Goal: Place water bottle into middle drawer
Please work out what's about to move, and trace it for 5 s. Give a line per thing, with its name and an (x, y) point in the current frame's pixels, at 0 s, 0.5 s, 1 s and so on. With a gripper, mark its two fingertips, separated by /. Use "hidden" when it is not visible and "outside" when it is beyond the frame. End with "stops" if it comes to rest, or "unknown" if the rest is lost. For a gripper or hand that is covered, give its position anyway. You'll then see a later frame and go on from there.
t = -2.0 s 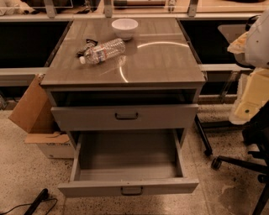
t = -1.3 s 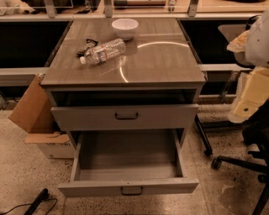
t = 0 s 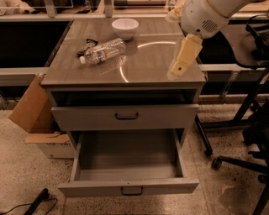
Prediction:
gripper with yellow fingers: (171, 77)/(166, 18) (161, 69)/(159, 15) (146, 62)/(145, 13) (132, 60)/(133, 13) (126, 59)/(125, 13) (121, 61)/(115, 17) (116, 64)/(108, 22) (111, 65)/(104, 27) (106, 67)/(101, 30) (103, 68)/(100, 33) (102, 69)/(101, 37)

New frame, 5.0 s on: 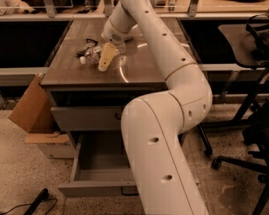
clear plastic water bottle: (104, 52) (104, 53) (106, 51) (106, 46) (102, 45) (102, 61) (104, 66) (111, 86) (117, 111) (121, 129) (126, 135)
gripper with yellow fingers: (102, 69)/(101, 37) (101, 66)/(102, 44) (103, 58)/(102, 46) (102, 53)/(101, 41) (98, 53)/(97, 40) (99, 68)/(97, 54) (100, 73)/(100, 59) (107, 93)/(106, 79) (111, 118)/(111, 105) (114, 135)/(114, 122) (120, 141)/(120, 129)

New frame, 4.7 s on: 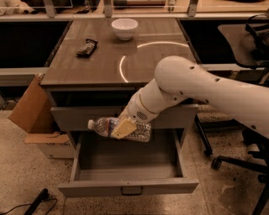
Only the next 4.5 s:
clear plastic water bottle: (121, 129) (129, 138) (132, 141) (132, 141) (132, 146) (133, 154) (134, 158) (135, 161) (136, 160) (137, 159)
gripper with yellow fingers: (114, 136)/(114, 123) (123, 144)/(123, 132) (125, 147)/(126, 135) (126, 147)/(127, 136) (127, 152)/(127, 141) (128, 159)/(129, 148) (129, 164)/(130, 153) (129, 166)/(133, 153) (129, 167)/(139, 146) (130, 168)/(144, 140)

